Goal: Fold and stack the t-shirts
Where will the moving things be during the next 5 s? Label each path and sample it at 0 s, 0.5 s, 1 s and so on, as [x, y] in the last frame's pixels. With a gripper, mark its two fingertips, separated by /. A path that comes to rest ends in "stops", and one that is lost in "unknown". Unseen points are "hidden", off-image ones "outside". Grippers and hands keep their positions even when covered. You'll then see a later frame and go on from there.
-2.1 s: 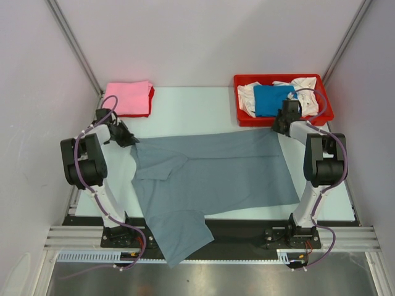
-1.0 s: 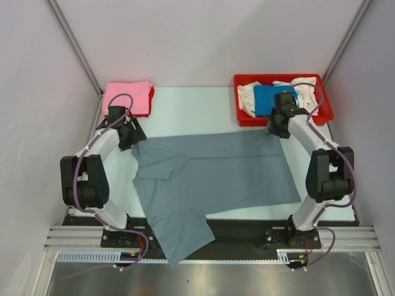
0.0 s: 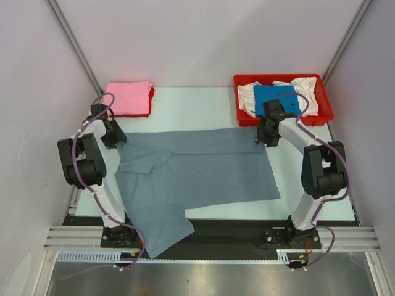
robot's left gripper: [116, 147]/[124, 142] [120, 145]/[128, 140] [127, 151]/[134, 144] [126, 146]/[135, 138] [122, 146]/[131, 139] [125, 149]/[134, 143] [121, 153]/[128, 147] [120, 164]/[127, 159] [124, 166]/[129, 162] [127, 163]/[127, 163] [127, 160]/[127, 160]
robot's right gripper: [258, 143]/[267, 146] [256, 130]/[261, 133] [262, 149]/[268, 151] [261, 161]/[267, 163] [275, 179]/[281, 184] [267, 158]/[274, 162] [265, 171]/[269, 174] [269, 177]/[273, 180] [266, 167]/[271, 170] [264, 159]/[268, 163] [263, 155]/[267, 159]

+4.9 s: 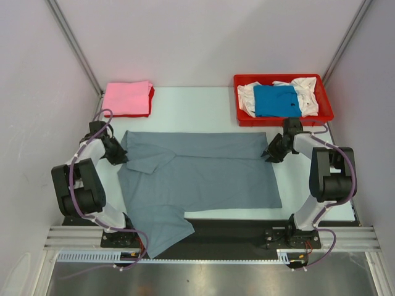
robot's left gripper: [127, 161]/[127, 161] [127, 158]/[127, 158] [127, 157]/[127, 157] [124, 139]/[124, 139] [123, 116]/[123, 116] [124, 110]/[124, 110] [124, 103]/[124, 103] [129, 120]/[129, 120] [129, 137]/[129, 137] [125, 147]/[125, 147] [111, 144]/[123, 135]
robot's right gripper: [262, 156]/[266, 160] [263, 154]/[267, 158] [263, 153]/[267, 157] [266, 146]/[266, 146] [265, 130]/[265, 130] [266, 118]/[266, 118] [265, 114]/[265, 114] [264, 118]/[264, 118] [265, 136]/[265, 136] [266, 147]/[266, 147] [263, 142]/[271, 147]

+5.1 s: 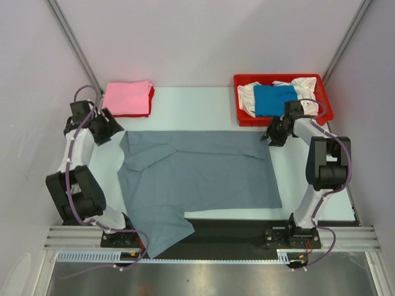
robot's left gripper: [111, 139]/[123, 130] [120, 142]/[131, 135] [124, 137]/[130, 132] [128, 135]/[131, 133] stops
robot's right gripper: [262, 140]/[269, 145] [258, 132]/[266, 135] [262, 133]/[264, 134] [263, 133]/[263, 133] [264, 131]/[264, 131] [266, 129]/[266, 129] [265, 129]/[267, 131] [262, 127]/[264, 129] [262, 129]/[264, 130] [263, 133]/[264, 133] [265, 127]/[265, 127]

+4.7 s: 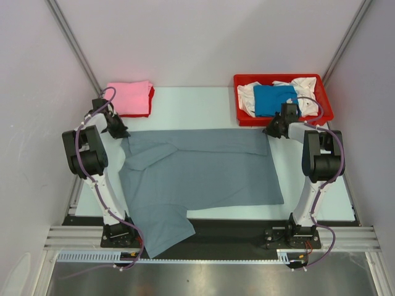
robot's left gripper: [129, 136]/[129, 136] [129, 136]/[130, 135] [120, 140]/[131, 133] [159, 156]/[168, 159] [154, 161]/[158, 163] [152, 151]/[156, 153] [145, 130]/[153, 134] [148, 132]/[158, 135] [150, 148]/[157, 149] [148, 145]/[156, 147] [152, 143]/[152, 143]
robot's right gripper: [265, 131]/[265, 131] [264, 129]/[266, 130] [265, 128]/[273, 132] [236, 143]/[243, 145] [239, 148]/[247, 150] [241, 150]/[249, 152] [242, 153]/[250, 155] [243, 156]/[251, 158] stops

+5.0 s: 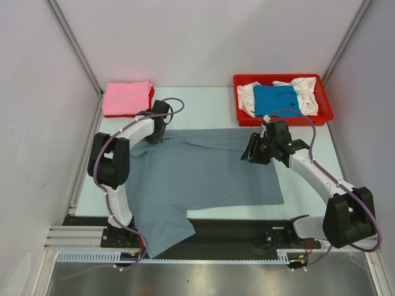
robot's left gripper: [152, 143]/[152, 143] [157, 158]/[157, 158] [152, 163]/[164, 162] [123, 169]/[132, 162] [121, 164]/[128, 157] [119, 161]/[126, 153] [121, 163]/[128, 155] [123, 166]/[129, 160] [126, 171]/[133, 163] [130, 173]/[136, 164] [138, 170]/[138, 169]
robot's right gripper: [242, 158]/[249, 160] [239, 159]/[246, 162] [238, 160]/[245, 162] [221, 151]/[228, 154] [172, 159]/[177, 162] [164, 169]/[169, 172] [166, 170]/[168, 171] [169, 170]/[169, 170] [171, 169]/[171, 169] [175, 168]/[175, 168] [177, 166]/[177, 166]

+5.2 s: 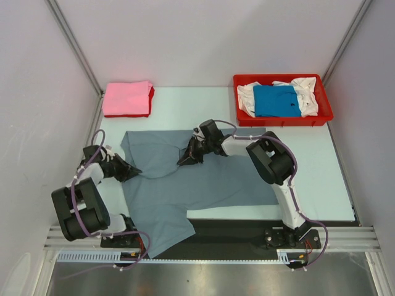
robot's left gripper: [141, 172]/[141, 172] [134, 178]/[140, 167] [119, 158]/[129, 148] [125, 143]/[134, 136] [128, 138]/[129, 137] stops
robot's right gripper: [178, 165]/[178, 165] [181, 165]/[182, 166] [209, 164]/[214, 165] [258, 149]/[263, 151] [268, 140]/[273, 143] [263, 147]/[267, 151] [263, 141]/[267, 145] [262, 134]/[266, 137] [263, 132]/[264, 133] [265, 130]/[265, 130] [268, 128]/[268, 128]

